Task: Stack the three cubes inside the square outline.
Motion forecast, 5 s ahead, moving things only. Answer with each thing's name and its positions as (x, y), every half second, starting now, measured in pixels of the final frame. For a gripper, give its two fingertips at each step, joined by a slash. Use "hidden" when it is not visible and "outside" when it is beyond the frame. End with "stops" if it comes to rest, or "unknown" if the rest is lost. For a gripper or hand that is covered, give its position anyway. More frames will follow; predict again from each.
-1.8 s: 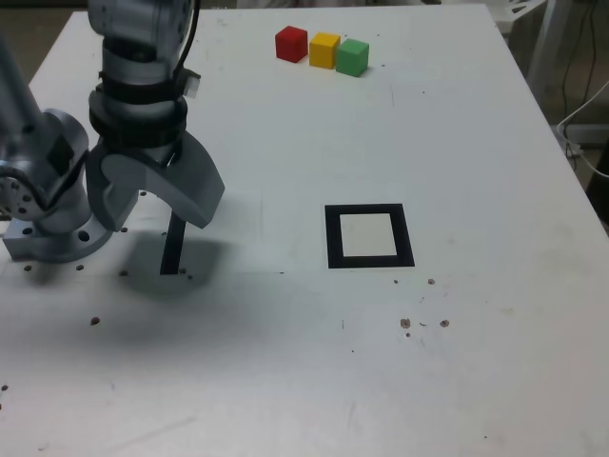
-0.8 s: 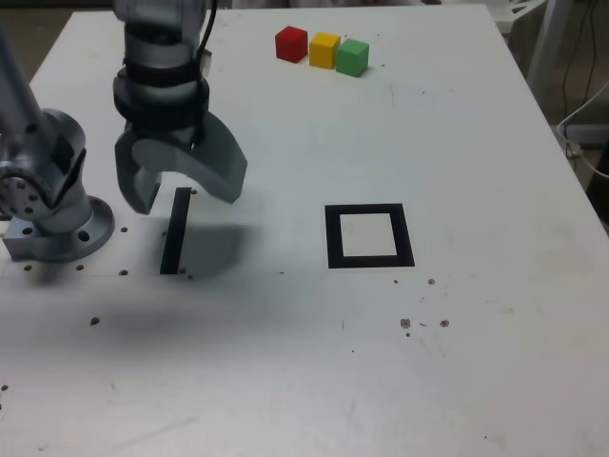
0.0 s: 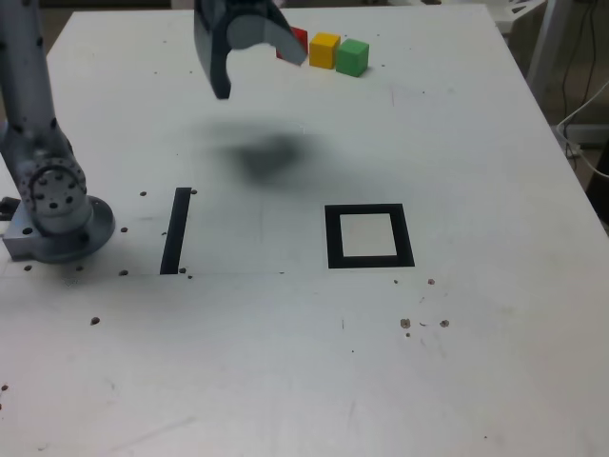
red cube: (291, 45) (291, 45) (291, 45) (291, 45) (292, 45) (289, 46) (284, 49) (285, 45) (295, 43) (308, 92) (325, 143)
gripper: (293, 80)/(223, 85) (296, 46)/(238, 54) (307, 43)/(258, 52) (310, 37)/(267, 47) (309, 42)/(271, 52) (286, 57)/(271, 61) (282, 58)/(270, 61) (285, 46)/(271, 49) (302, 54)/(284, 55) (309, 103)/(287, 101) (338, 158)/(313, 156)

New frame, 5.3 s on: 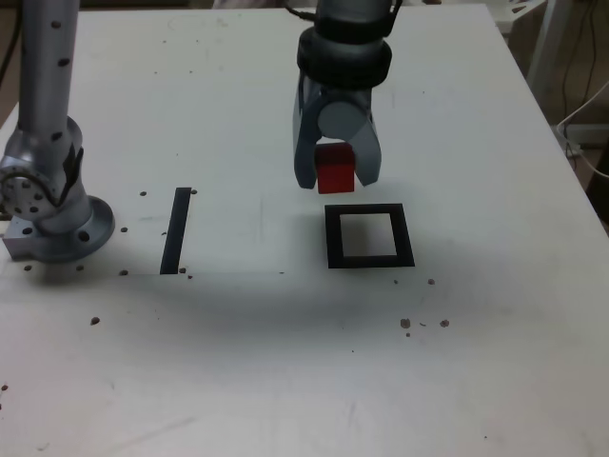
red cube: (335, 169) (350, 201) (361, 222) (364, 228) stops
gripper: (345, 182)/(319, 180) (360, 215)/(335, 213) (371, 234)/(346, 233) (419, 239)/(343, 236) (420, 229)/(341, 227) (389, 137)/(315, 142) (358, 55)/(297, 72) (339, 38)/(292, 54) (346, 33)/(304, 49) (346, 42)/(309, 56) (342, 52)/(312, 63)

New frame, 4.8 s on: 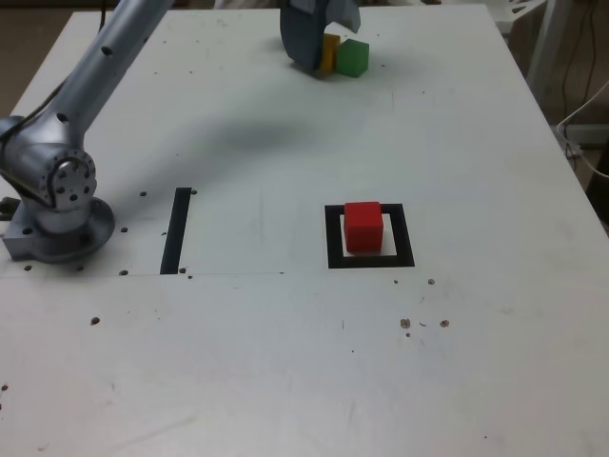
yellow cube: (324, 53) (324, 54) (320, 53) (313, 40) (327, 37) (329, 86) (344, 136) (354, 165) (364, 194) (365, 197) (365, 201)
gripper: (345, 48)/(310, 61) (332, 60)/(314, 67) (323, 56)/(311, 61) (318, 44)/(304, 48) (333, 49)/(315, 50) (337, 100)/(313, 99) (354, 149)/(329, 148) (362, 189)/(335, 187) (375, 208)/(348, 206) (377, 212)/(351, 211) (397, 215)/(349, 212)

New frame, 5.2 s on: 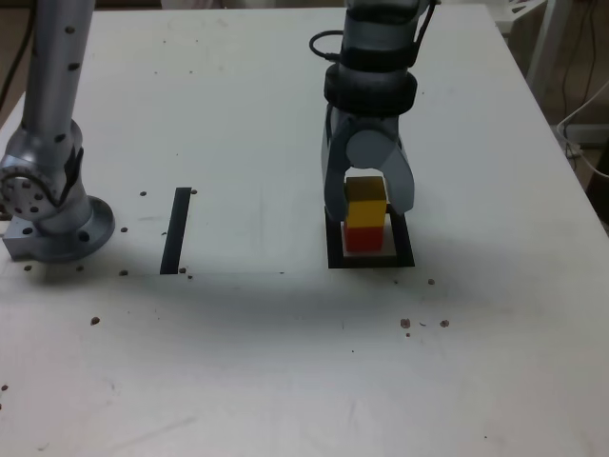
green cube: hidden hidden hidden (354, 59) (354, 59) (354, 59) (354, 59) (351, 59) (344, 59) (344, 50) (350, 43)
gripper: (426, 215)/(344, 209) (423, 197)/(341, 194) (373, 91)/(304, 96) (375, 65)/(309, 62) (377, 57)/(315, 47) (385, 67)/(328, 57) (376, 76)/(332, 69) (357, 70)/(339, 67) (358, 69)/(340, 66) (357, 48)/(338, 46) (367, 49)/(344, 48)

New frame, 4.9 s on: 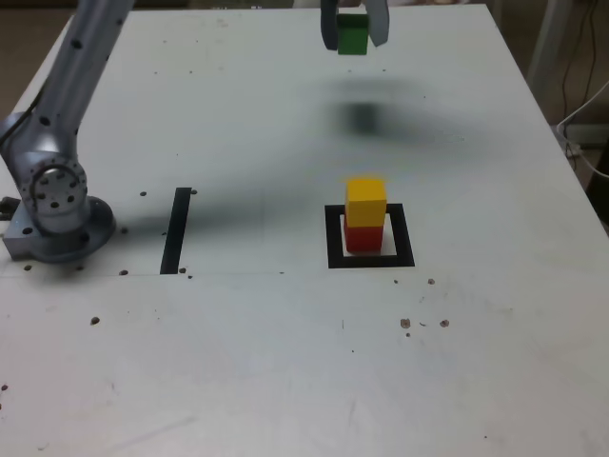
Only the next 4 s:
green cube: (352, 34) (345, 67) (344, 114) (350, 146) (368, 170) (372, 175) stops
gripper: (367, 46)/(346, 44) (360, 83)/(335, 81) (360, 129)/(332, 128) (365, 163)/(336, 162) (384, 187)/(355, 185) (398, 193)/(355, 191) (442, 191)/(351, 188) (388, 145)/(297, 147) (265, 172)/(177, 165)

